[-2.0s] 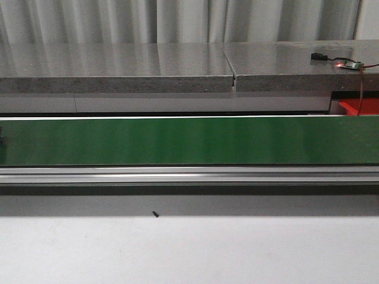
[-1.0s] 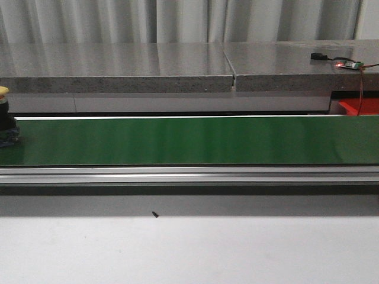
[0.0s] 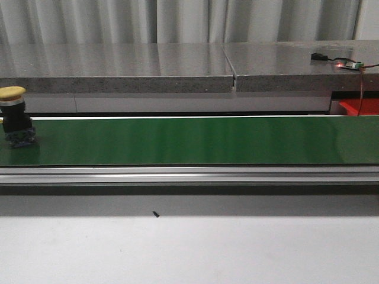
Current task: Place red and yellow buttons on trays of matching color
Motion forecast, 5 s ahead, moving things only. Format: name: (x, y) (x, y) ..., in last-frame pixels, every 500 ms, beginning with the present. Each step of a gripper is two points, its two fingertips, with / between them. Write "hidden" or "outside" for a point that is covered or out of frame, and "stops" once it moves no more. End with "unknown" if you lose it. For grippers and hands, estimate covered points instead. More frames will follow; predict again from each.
yellow push button: (15, 117) (23, 117) (31, 117) (40, 117) (50, 117) (61, 117) (73, 117) (85, 116) (95, 116) (108, 116) (123, 109)
red push button: hidden hidden hidden hidden hidden hidden hidden (0, 129) (1, 123) (5, 117) (12, 114)
robot's right gripper: outside outside outside outside outside outside (372, 12)/outside (233, 15)/(268, 14) (137, 62)/(171, 57) (95, 95)/(132, 90) (107, 107)/(131, 106)

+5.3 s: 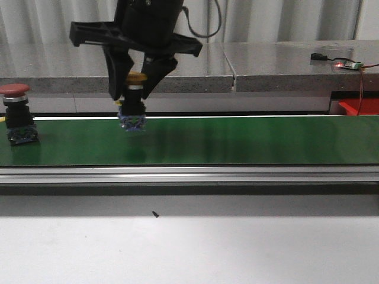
yellow push button: (133, 102) (195, 71) (303, 66) (375, 66) hidden hidden hidden hidden hidden hidden hidden
red push button: (18, 114) (28, 114) (37, 114) (46, 114) (57, 114) (68, 114) (79, 114) (90, 114) (102, 114) (114, 113) (127, 113)
robot's right gripper: (117, 94)/(142, 94) (175, 57)/(201, 55) (289, 45)/(317, 44) outside outside outside outside outside outside outside outside

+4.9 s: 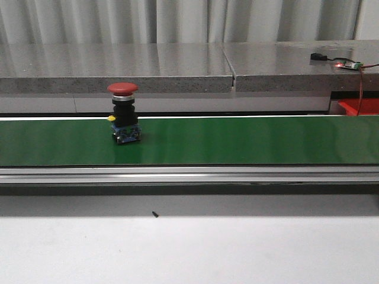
red push button: (124, 113) (136, 113) (147, 113) (159, 113) (169, 112) (201, 82) (247, 41) hidden hidden hidden hidden
robot's right gripper: outside (327, 53)/(376, 53) (215, 75)/(255, 71) (163, 90)/(202, 86) (149, 104)/(176, 101) (166, 74)/(189, 72) outside outside outside outside outside

